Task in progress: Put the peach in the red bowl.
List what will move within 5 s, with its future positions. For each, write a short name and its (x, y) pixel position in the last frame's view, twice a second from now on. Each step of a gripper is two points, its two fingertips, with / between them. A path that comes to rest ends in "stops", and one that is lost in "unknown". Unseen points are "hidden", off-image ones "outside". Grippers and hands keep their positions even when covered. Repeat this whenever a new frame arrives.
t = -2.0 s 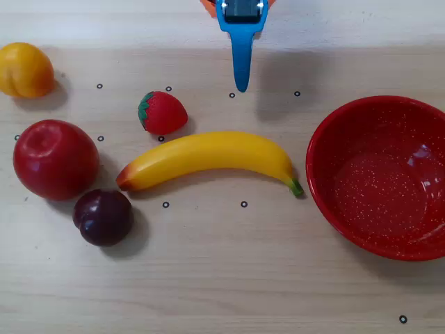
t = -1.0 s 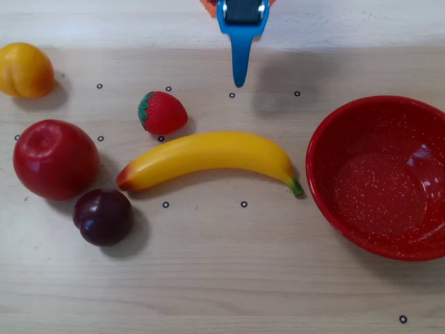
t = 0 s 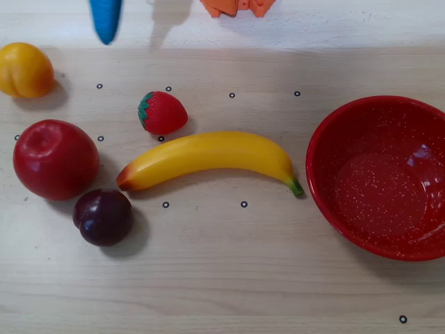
blue robot gripper: (106, 43)/(110, 36) (17, 65)/(41, 21) (0, 45)/(13, 3) (0, 57)/(20, 20) (0, 68)/(26, 36) (0, 78)/(30, 45) (0, 86)/(31, 49) (0, 94)/(33, 52) (4, 99)/(33, 53) (9, 104)/(33, 53) (15, 109)/(33, 54)

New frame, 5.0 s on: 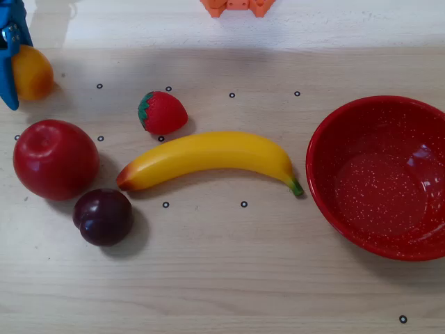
yellow-orange peach: (25, 72) (24, 73) hidden (59, 46) (258, 57) (390, 94) (389, 143) (387, 193) (384, 190) (380, 188) (377, 186)
blue robot gripper: (15, 109)/(33, 54) (15, 109)/(32, 54) outside (3, 65)/(96, 21) (253, 87)/(252, 38) (415, 119)/(359, 73) (410, 148)/(365, 114) (405, 177)/(370, 155) (347, 151)/(324, 134) (290, 124)/(279, 112) (232, 98)/(233, 91)

